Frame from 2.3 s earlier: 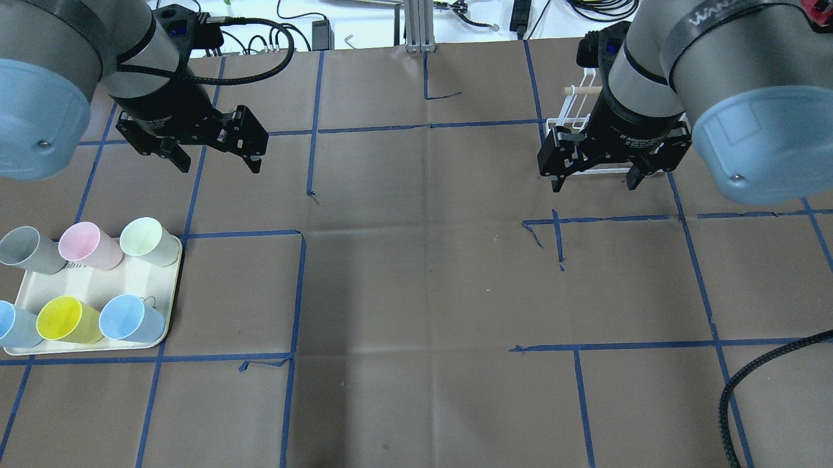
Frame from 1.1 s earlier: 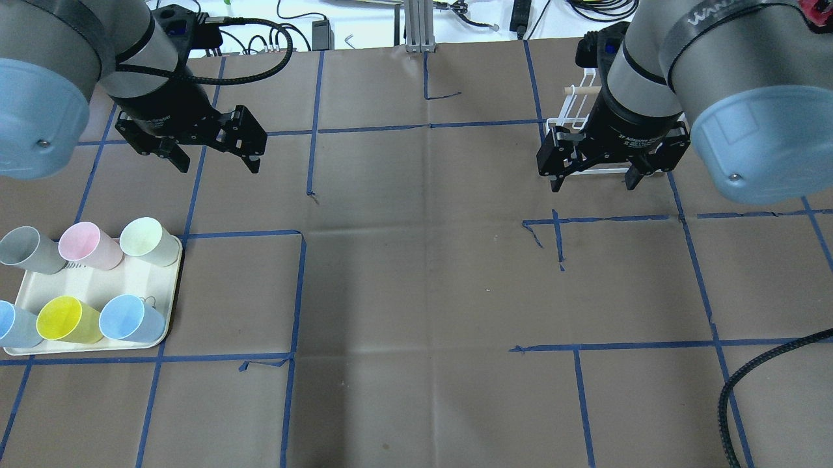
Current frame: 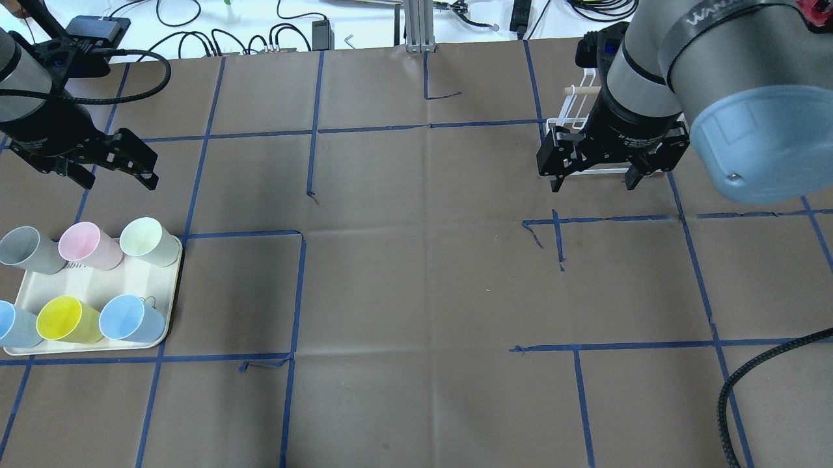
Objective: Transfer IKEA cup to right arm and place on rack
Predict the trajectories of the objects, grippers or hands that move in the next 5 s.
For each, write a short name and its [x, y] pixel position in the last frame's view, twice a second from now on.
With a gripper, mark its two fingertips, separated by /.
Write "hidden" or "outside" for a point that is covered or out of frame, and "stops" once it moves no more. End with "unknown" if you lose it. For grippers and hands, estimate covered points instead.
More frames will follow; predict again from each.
white plastic cup: [150, 242] [150, 242] [150, 242] [150, 242] [150, 242] [150, 242] [150, 244] [143, 246] [118, 226] [89, 191] [95, 156]
robot's left gripper: [96, 184]/[154, 185] [90, 181]/[145, 182] [108, 189]/[159, 188] [123, 222]/[170, 220] [133, 242]/[179, 238] [137, 247]/[182, 243] [146, 249]/[178, 246] [158, 247]/[161, 247] [137, 227]/[139, 227] [98, 181]/[100, 181] [103, 150]/[105, 150]
robot's right gripper: [556, 187]/[623, 185] [555, 188]/[623, 186] [555, 187]/[623, 186] [555, 187]/[623, 186] [554, 188]/[621, 186] [543, 179]/[607, 180] [509, 157]/[567, 173] [478, 123]/[526, 154] [461, 91]/[497, 134] [453, 84]/[477, 134] [452, 72]/[466, 125]

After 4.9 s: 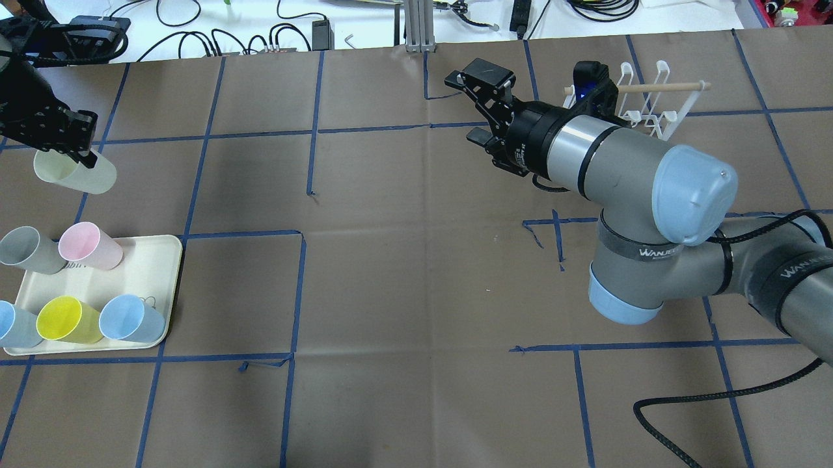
white plastic cup: [75, 170] [153, 114] [222, 70] [269, 60] [317, 51] [341, 69] [374, 94] stops
robot's left gripper: [93, 158]/[94, 158] [159, 111]/[161, 111] [235, 48]/[236, 47] [277, 41]/[278, 41] [317, 67]/[318, 67] [345, 101]/[346, 102] [374, 117]/[375, 118] stops
robot's right gripper: [451, 75]/[467, 127] [453, 69]/[464, 122] [456, 67]/[467, 121] [460, 69]/[468, 124] [452, 76]/[452, 135] [457, 79]/[456, 137] [448, 87]/[449, 144] [434, 83]/[437, 141] [416, 72]/[423, 130] [396, 68]/[408, 124] [389, 56]/[401, 112]

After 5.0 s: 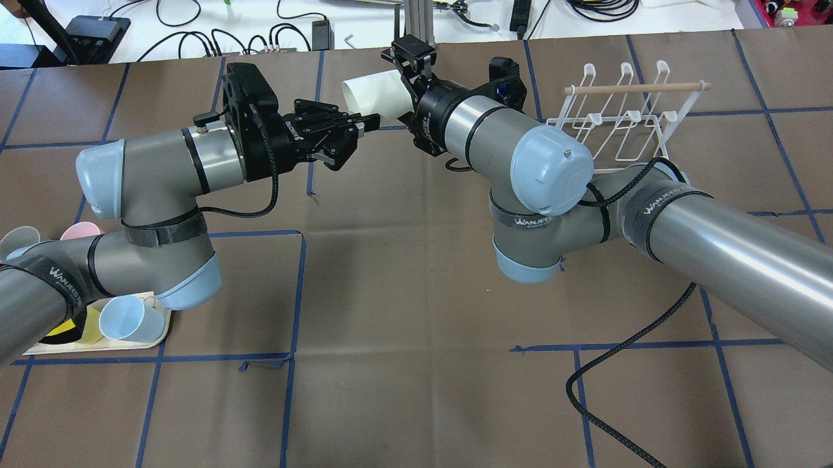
white plastic cup: [379, 96] [378, 96] [377, 95] [375, 96] [376, 97] [376, 96] [385, 88] [424, 67] [498, 46] [556, 32] [588, 31]
robot's left gripper: [379, 119]/[380, 120] [379, 118]/[380, 119] [379, 118]/[380, 119] [378, 116]/[379, 118] [366, 105]/[383, 124] [339, 94]/[370, 127] [282, 80]/[316, 107] [236, 85]/[278, 101] [210, 85]/[262, 94] [194, 123]/[256, 122] [176, 162]/[242, 161]
robot's right gripper: [389, 56]/[401, 112] [382, 52]/[395, 108] [379, 59]/[390, 107] [377, 65]/[386, 100] [377, 66]/[385, 101] [377, 65]/[385, 100] [383, 52]/[392, 87] [424, 30]/[436, 63] [490, 7]/[511, 29] outside/[578, 2] outside

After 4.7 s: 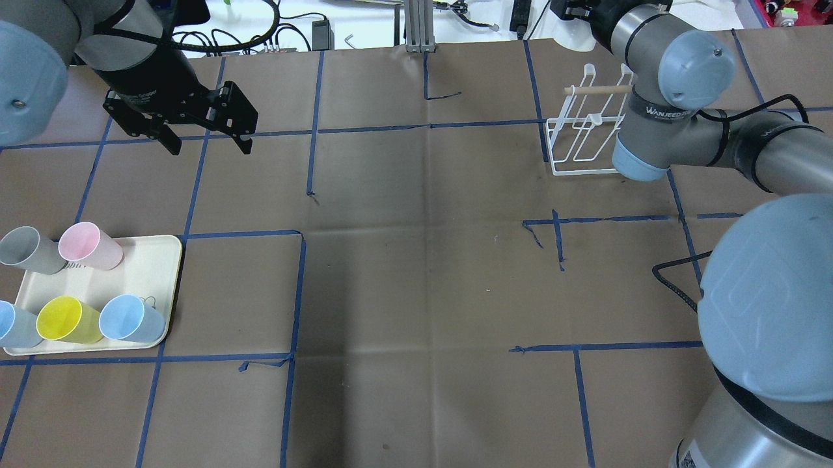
white plastic cup: [575, 27] [596, 33] [596, 43] [592, 65] [589, 77] [587, 84] stops
robot's left gripper: [184, 147]/[248, 146] [174, 166]/[240, 166] [137, 178]/[202, 176] [79, 216]/[140, 214] [69, 274]/[125, 271] [85, 298]/[140, 296] [107, 309]/[159, 307] [123, 314]/[172, 313] [120, 321]/[166, 319] [137, 321]/[153, 321] [134, 309]/[136, 309]
robot's right gripper: outside [583, 1]/outside [582, 24]/[612, 21] [578, 32]/[612, 29] [568, 34]/[616, 30] [563, 15]/[613, 9] outside [503, 3]/[553, 19] [479, 3]/[509, 45] [486, 18]/[499, 69] [490, 27]/[498, 79]

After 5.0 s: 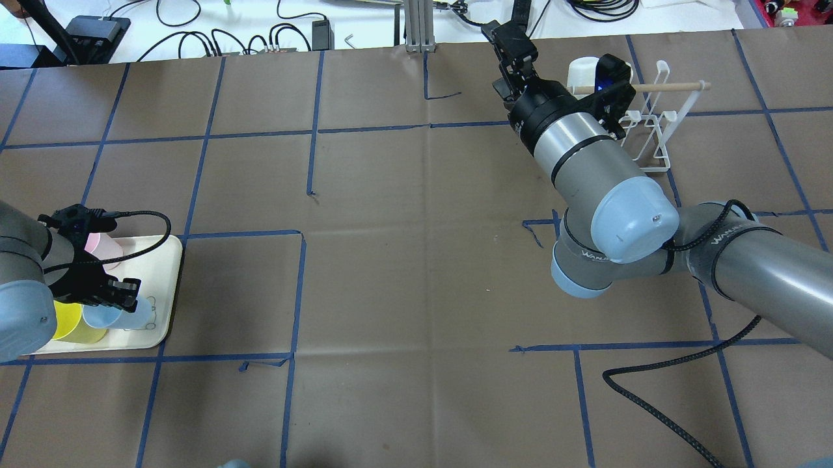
light blue plastic cup: [117, 312] [73, 262] [53, 190] [100, 112] [163, 55] [219, 45] [275, 65] [337, 92] [352, 97] [367, 103] [372, 105]
robot's left gripper: [133, 308]/[135, 308] [92, 260]/[94, 260] [55, 184]/[56, 184] [102, 109]/[103, 109] [172, 52]/[173, 53] [237, 58]/[238, 59] [303, 98]/[304, 99] [349, 114]/[350, 115] [362, 119]/[363, 120] [366, 125]/[367, 126] [373, 128]/[374, 129]
robot's right gripper: [490, 27]/[498, 79] [491, 24]/[499, 76] [494, 21]/[495, 79] [481, 27]/[483, 87] [478, 29]/[481, 88] [464, 35]/[467, 94] [474, 30]/[477, 90] [475, 30]/[478, 90] [474, 32]/[478, 91] [449, 56]/[456, 114] [419, 77]/[424, 135]

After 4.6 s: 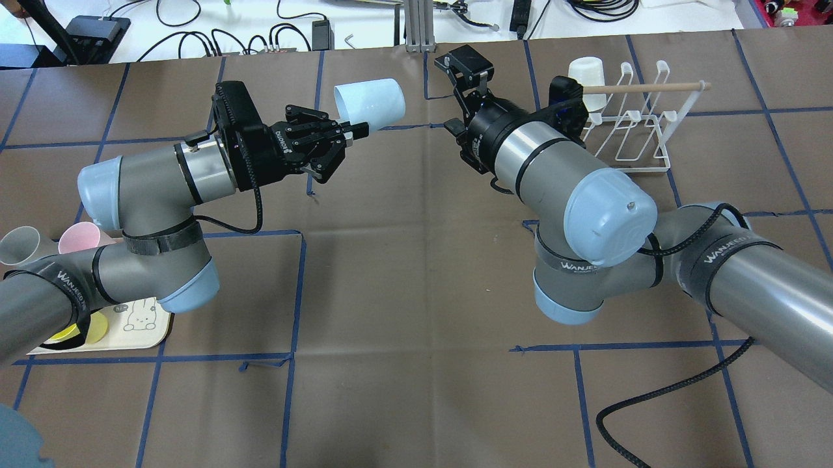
robot's left gripper: [368, 126]/[369, 127] [374, 128]/[375, 129] [374, 128]/[375, 129] [374, 127]/[375, 129] [374, 127]/[375, 129] [374, 127]/[375, 129] [374, 127]/[375, 129] [374, 127]/[374, 128] [373, 126]/[374, 128] [371, 122]/[373, 125] [356, 107]/[373, 131]
robot's right gripper: [443, 61]/[450, 119] [416, 80]/[422, 139] [406, 90]/[412, 149] [391, 82]/[398, 141] [382, 77]/[390, 135] [380, 77]/[388, 135] [380, 78]/[388, 136] [375, 72]/[383, 128] [373, 72]/[381, 122] [370, 76]/[378, 120] [370, 79]/[377, 120]

